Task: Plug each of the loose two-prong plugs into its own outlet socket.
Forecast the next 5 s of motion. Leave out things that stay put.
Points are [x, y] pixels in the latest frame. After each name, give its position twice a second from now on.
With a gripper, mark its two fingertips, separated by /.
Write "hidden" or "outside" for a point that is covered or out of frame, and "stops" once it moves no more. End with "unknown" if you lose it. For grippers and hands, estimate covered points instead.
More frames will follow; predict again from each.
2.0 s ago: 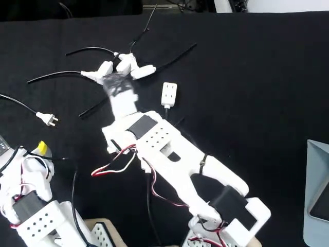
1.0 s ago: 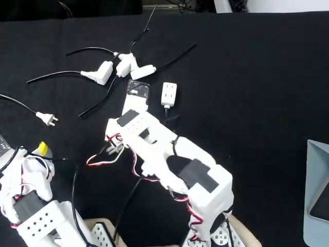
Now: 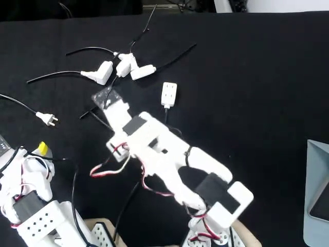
white two-prong plug with black cord: [129, 145] hidden [132, 147] [133, 148] [133, 146] [135, 148] [139, 151] [135, 145] [134, 147] [131, 147] [130, 151]
right gripper: [131, 151]/[138, 146] [133, 156]/[140, 150] [136, 155]/[143, 149] [136, 155]/[143, 149] [137, 154]/[144, 148] [138, 155]/[145, 149] [139, 155]/[146, 149] [135, 151]/[142, 145] [136, 153]/[143, 148] [130, 153]/[138, 147] [129, 155]/[136, 150]

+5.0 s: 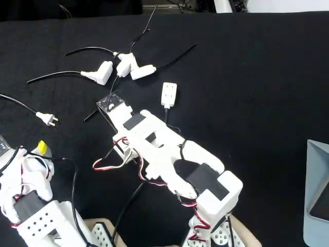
white two-prong plug with black cord: [130, 151] hidden hidden [132, 153] [132, 154] [132, 154] [133, 155] [134, 156] [130, 139] [132, 138] [138, 147]
left gripper: [36, 144]/[41, 140] [36, 144]/[41, 140] [36, 144]/[41, 140] [36, 144]/[41, 140] [36, 144]/[41, 140] [36, 144]/[41, 140] [36, 144]/[41, 140] [36, 144]/[41, 140] [46, 136]/[63, 128] [69, 130]/[94, 128] [99, 126]/[130, 135]
right gripper: [129, 155]/[136, 150] [127, 156]/[135, 150] [129, 157]/[136, 151] [130, 157]/[137, 152] [130, 158]/[137, 152] [130, 158]/[137, 153] [130, 158]/[138, 153] [131, 159]/[138, 154] [126, 143]/[134, 137] [127, 142]/[136, 135] [133, 151]/[141, 143]

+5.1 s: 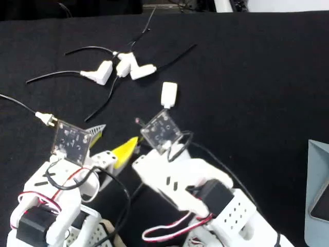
white two-prong plug with black cord: [139, 149] [179, 110] [206, 89] [206, 88] [204, 90] [203, 90] [191, 95] [180, 102] [175, 107] hidden hidden
white outlet socket with short black cord: [169, 95] [169, 95] [169, 95] [169, 95] [165, 96] hidden hidden hidden [110, 150] stops
left gripper: [105, 125]/[138, 137] [115, 137]/[148, 150] [137, 135]/[163, 145] [149, 106]/[172, 110] [156, 94]/[174, 97] [144, 96]/[160, 100] [122, 112]/[137, 118] [107, 129]/[122, 133] [88, 138]/[106, 141] [63, 142]/[85, 140] [50, 147]/[69, 143]
right gripper: [134, 152]/[142, 145] [171, 108]/[182, 105] [198, 84]/[210, 83] [199, 83]/[210, 83] [196, 85]/[207, 84] [195, 85]/[207, 85] [183, 92]/[195, 89] [173, 100]/[184, 98] [157, 113]/[167, 109] [130, 130]/[138, 124] [114, 144]/[121, 136]

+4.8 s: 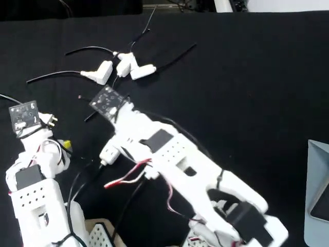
white outlet socket with short black cord: [112, 151] [112, 151] [111, 150] [118, 141] [139, 104] [159, 76] [162, 82] [163, 84] stops
white two-prong plug with black cord: [46, 118] [46, 118] [46, 118] [46, 118] [46, 118] [46, 118] [46, 118] [46, 118] [46, 118] [50, 118] [66, 124]
left gripper: [50, 147]/[70, 143] [49, 147]/[68, 143] [49, 147]/[68, 143] [50, 147]/[68, 143] [50, 148]/[68, 143] [46, 146]/[65, 141] [36, 143]/[55, 136] [33, 134]/[57, 126] [33, 121]/[54, 112] [38, 113]/[50, 102] [58, 113]/[67, 106]
right gripper: [116, 141]/[122, 134] [113, 148]/[119, 140] [112, 148]/[118, 141] [119, 140]/[126, 133] [144, 103]/[152, 98] [166, 72]/[175, 70] [166, 77]/[175, 75] [166, 80]/[175, 78] [166, 80]/[175, 78] [166, 80]/[176, 78] [169, 82]/[180, 79]

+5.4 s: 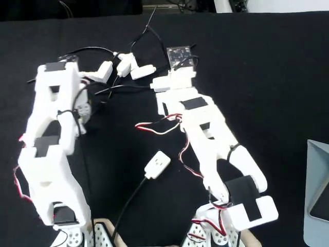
white two-prong plug with black cord: [79, 128] [102, 137] [107, 139] [107, 139] [107, 139] [106, 142] [108, 146] [108, 149] [108, 149] [108, 148] [109, 144]
left gripper: [73, 113]/[81, 109] [91, 123]/[114, 115] [77, 133]/[101, 125] [56, 142]/[76, 136] [48, 146]/[66, 142] [48, 146]/[67, 142] [48, 146]/[67, 143] [48, 146]/[67, 143] [48, 146]/[67, 143] [48, 146]/[67, 143] [48, 142]/[67, 138]
right gripper: [170, 82]/[184, 79] [174, 84]/[188, 81] [155, 106]/[167, 101] [129, 132]/[141, 125] [112, 146]/[124, 137] [106, 149]/[118, 140] [106, 152]/[116, 145] [106, 154]/[114, 147] [106, 153]/[114, 147] [107, 152]/[114, 146] [106, 148]/[114, 142]

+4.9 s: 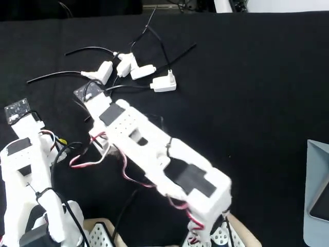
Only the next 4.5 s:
white two-prong plug with black cord: [109, 147] [109, 133] [113, 138] [117, 141] [138, 121] [168, 97] [197, 82] [221, 69] stops
white outlet socket with long black cord: [158, 165] hidden hidden hidden [158, 165] [158, 165] [158, 165] [153, 163] [133, 155] [129, 153]
left gripper: [48, 146]/[67, 143] [48, 125]/[69, 120] [72, 108]/[97, 103] [84, 115]/[115, 117] [88, 120]/[122, 125] [104, 132]/[134, 139] [131, 149]/[154, 159] [149, 160]/[166, 172] [132, 150]/[148, 158] [125, 143]/[145, 152]
right gripper: [107, 151]/[114, 145] [104, 137]/[113, 130] [108, 143]/[116, 135] [112, 145]/[120, 137] [132, 123]/[142, 117] [161, 98]/[172, 93] [190, 80]/[201, 78] [213, 65]/[224, 65] stops

